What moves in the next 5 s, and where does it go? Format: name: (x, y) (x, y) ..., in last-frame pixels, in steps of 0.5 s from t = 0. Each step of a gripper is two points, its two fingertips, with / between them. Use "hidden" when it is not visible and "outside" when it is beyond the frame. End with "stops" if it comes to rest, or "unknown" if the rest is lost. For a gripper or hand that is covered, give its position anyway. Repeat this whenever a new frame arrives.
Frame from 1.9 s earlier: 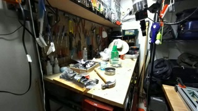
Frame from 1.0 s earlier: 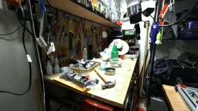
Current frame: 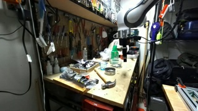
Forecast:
round metal tin: (110, 71) (110, 71) (110, 71) (110, 71) (110, 71) (109, 71) (108, 71) (109, 67) (111, 61) (111, 57) (108, 55)
gripper: (125, 58)/(125, 62) (123, 59)/(123, 62) (117, 62)/(116, 65) (114, 65)/(113, 67) (112, 67)/(111, 68) (110, 68)/(110, 69) (109, 69)/(109, 69) (110, 64)/(110, 65) (110, 59)/(111, 59) (110, 54)/(110, 54) (109, 51)/(109, 51)

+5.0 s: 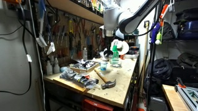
round metal tin: (108, 55) (107, 54) (105, 55) (104, 55) (105, 55) (105, 54) (105, 53) (105, 54) (105, 55) hidden hidden
gripper: (109, 51)/(109, 51) (107, 49)/(107, 50) (105, 50)/(105, 50) (104, 50)/(104, 50) (104, 50)/(104, 50) (104, 50)/(104, 50) (105, 48)/(105, 48) (105, 49)/(105, 49) (104, 50)/(104, 50) (102, 51)/(102, 51) (102, 51)/(102, 51)

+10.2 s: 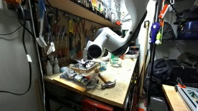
round metal tin: (104, 52) (103, 52) (103, 53) (102, 54) (101, 56) (102, 60) (103, 64) (105, 69) (108, 72) stops
gripper: (101, 48)/(101, 48) (101, 48)/(101, 48) (101, 49)/(101, 49) (101, 49)/(101, 49) (99, 51)/(99, 52) (101, 57)/(101, 57) (101, 60)/(101, 60) (101, 65)/(101, 66) (103, 67)/(104, 68) (104, 68)/(104, 69) (104, 69)/(104, 69)

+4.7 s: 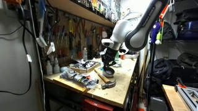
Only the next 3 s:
round metal tin: (109, 72) (109, 73) (110, 72) (114, 74) stops
gripper: (104, 69)/(104, 69) (104, 69)/(105, 70) (106, 68)/(106, 68) (109, 72)/(109, 72) (112, 73)/(112, 73) (110, 72)/(112, 73) (111, 64)/(118, 66)

